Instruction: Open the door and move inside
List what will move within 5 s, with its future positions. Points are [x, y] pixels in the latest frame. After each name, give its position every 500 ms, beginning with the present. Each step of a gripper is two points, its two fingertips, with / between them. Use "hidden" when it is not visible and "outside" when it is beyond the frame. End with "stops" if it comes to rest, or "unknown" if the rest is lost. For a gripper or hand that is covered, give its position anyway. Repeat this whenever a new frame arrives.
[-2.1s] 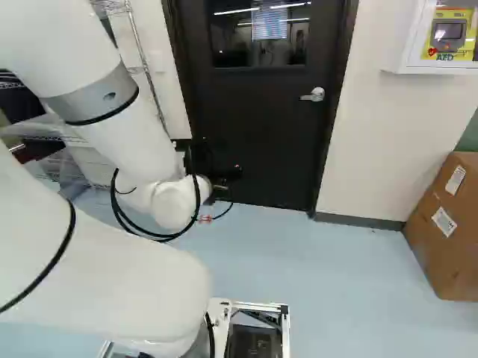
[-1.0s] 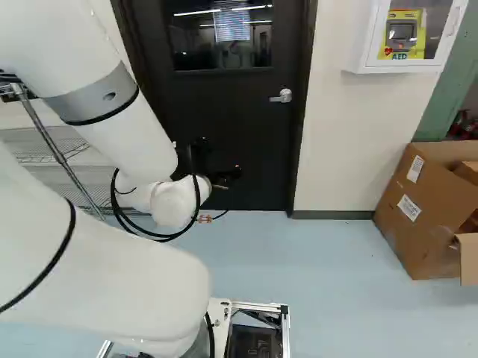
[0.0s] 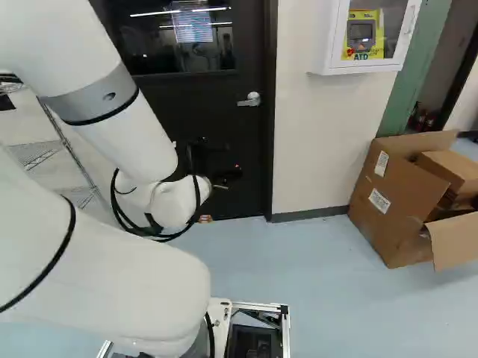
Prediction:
dark door with window and silver lever handle: [183, 99] [180, 101] [175, 104] [170, 106] [165, 108] [161, 110] stops
black robot gripper: [237, 169]/[240, 172] [237, 169]/[240, 172] [237, 169]/[240, 172] [236, 167]/[240, 171] [236, 165]/[240, 169] [235, 162]/[239, 166] [233, 147]/[237, 151] [231, 135]/[234, 138] [228, 123]/[232, 126] [227, 112]/[231, 115] [228, 105]/[232, 109]

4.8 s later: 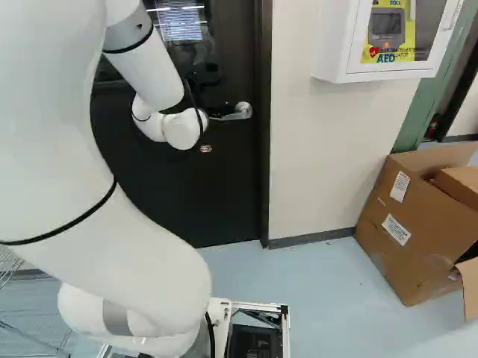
black robot gripper: [228, 106]/[232, 110] [229, 104]/[232, 107] [229, 107]/[232, 110] [229, 115]/[233, 118] [230, 124]/[234, 127] [231, 133]/[235, 136] [232, 136]/[236, 139] [231, 136]/[235, 139] [229, 132]/[233, 135] [228, 124]/[232, 127] [227, 116]/[231, 119]

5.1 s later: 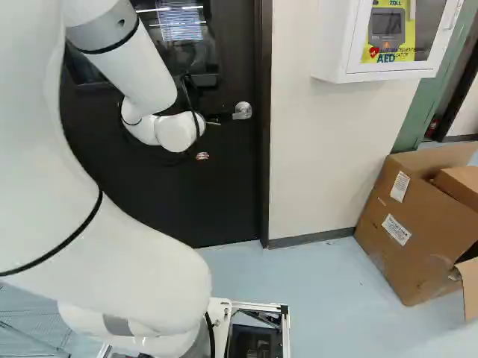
black robot gripper: [227, 114]/[231, 118] [228, 107]/[231, 110] [231, 104]/[235, 108] [234, 106]/[238, 109] [235, 112]/[239, 115] [236, 119]/[240, 122] [238, 125]/[242, 128] [239, 131]/[243, 134] [240, 134]/[243, 137] [236, 131]/[239, 134] [231, 126]/[234, 129]

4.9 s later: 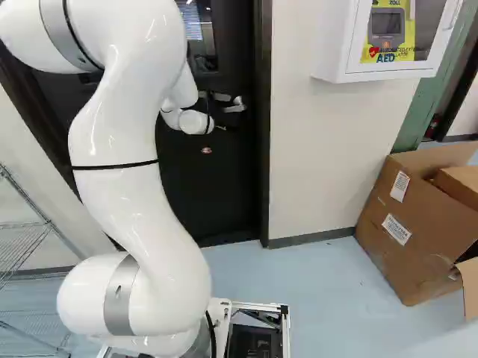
black robot gripper: [232, 127]/[235, 130] [226, 122]/[229, 125] [217, 118]/[220, 121] [213, 117]/[216, 120] [212, 117]/[215, 120] [214, 118]/[217, 121] [213, 119]/[216, 122] [215, 120]/[218, 123] [217, 121]/[220, 124] [221, 122]/[224, 125] [224, 123]/[227, 126]

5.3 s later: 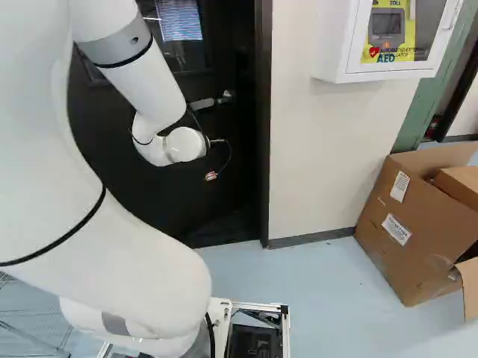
dark door with window and silver lever handle: [155, 99] [154, 100] [153, 100] [152, 102] [151, 104] [151, 106] [152, 109] stops
black robot gripper: [226, 123]/[229, 126] [226, 123]/[229, 126] [226, 123]/[229, 126] [226, 123]/[229, 126] [226, 123]/[229, 126] [226, 123]/[229, 126] [226, 123]/[229, 126] [226, 123]/[229, 126] [225, 122]/[227, 125] [220, 122]/[223, 125] [212, 121]/[215, 124]

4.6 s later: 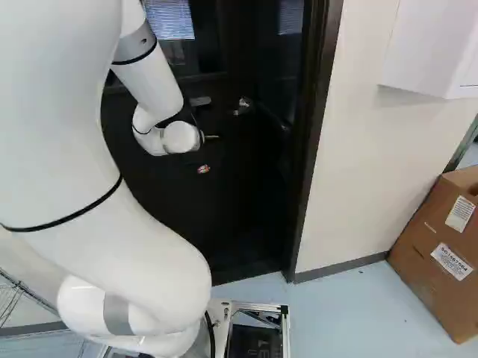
dark door with window and silver lever handle: [154, 113] [152, 111] [149, 110] [145, 108] [139, 107] [133, 106] [127, 105] [122, 104] [119, 104] [115, 103] [107, 102]
black robot gripper: [220, 122]/[223, 125] [210, 121]/[213, 124] [200, 121]/[203, 124] [189, 119]/[192, 122] [178, 118]/[181, 121] [169, 116]/[172, 119] [161, 115]/[164, 118] [156, 114]/[159, 117] [154, 113]/[157, 116] [151, 112]/[154, 115] [146, 111]/[149, 114]

